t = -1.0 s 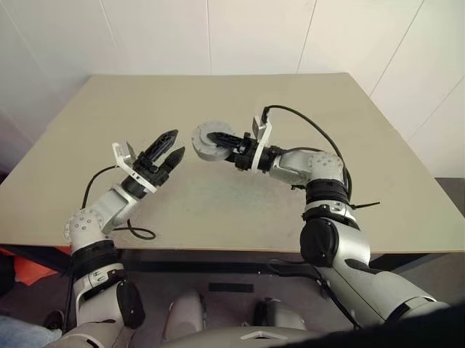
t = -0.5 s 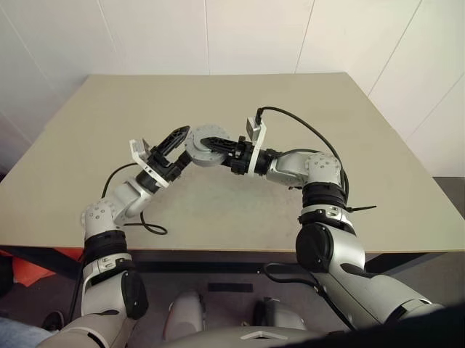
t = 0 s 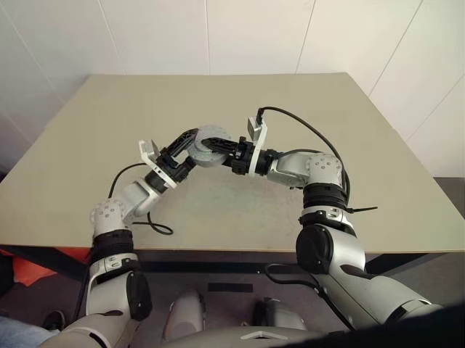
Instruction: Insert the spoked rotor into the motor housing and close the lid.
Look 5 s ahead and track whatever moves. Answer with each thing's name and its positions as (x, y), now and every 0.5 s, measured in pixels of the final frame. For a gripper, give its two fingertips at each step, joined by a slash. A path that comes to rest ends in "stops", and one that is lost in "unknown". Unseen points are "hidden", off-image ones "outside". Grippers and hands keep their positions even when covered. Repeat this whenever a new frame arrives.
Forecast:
round gray motor housing: (209, 146) (210, 147) (210, 148) (205, 155) (167, 159) (145, 167) (138, 169) stops
left gripper: (199, 129)/(203, 149) (202, 129)/(203, 149) (204, 131)/(204, 149) (201, 140)/(201, 157) (160, 147)/(163, 163) (136, 151)/(140, 169) (79, 152)/(86, 172) (141, 126)/(161, 134) (187, 144)/(207, 156) (195, 154)/(214, 168) (195, 152)/(214, 165)
right gripper: (201, 141)/(205, 155) (201, 142)/(205, 156) (201, 144)/(205, 158) (203, 140)/(213, 159) (218, 141)/(229, 157) (218, 143)/(228, 158) (217, 142)/(225, 151) (261, 131)/(251, 144) (285, 143)/(270, 160) (284, 151)/(270, 168) (286, 145)/(271, 161)

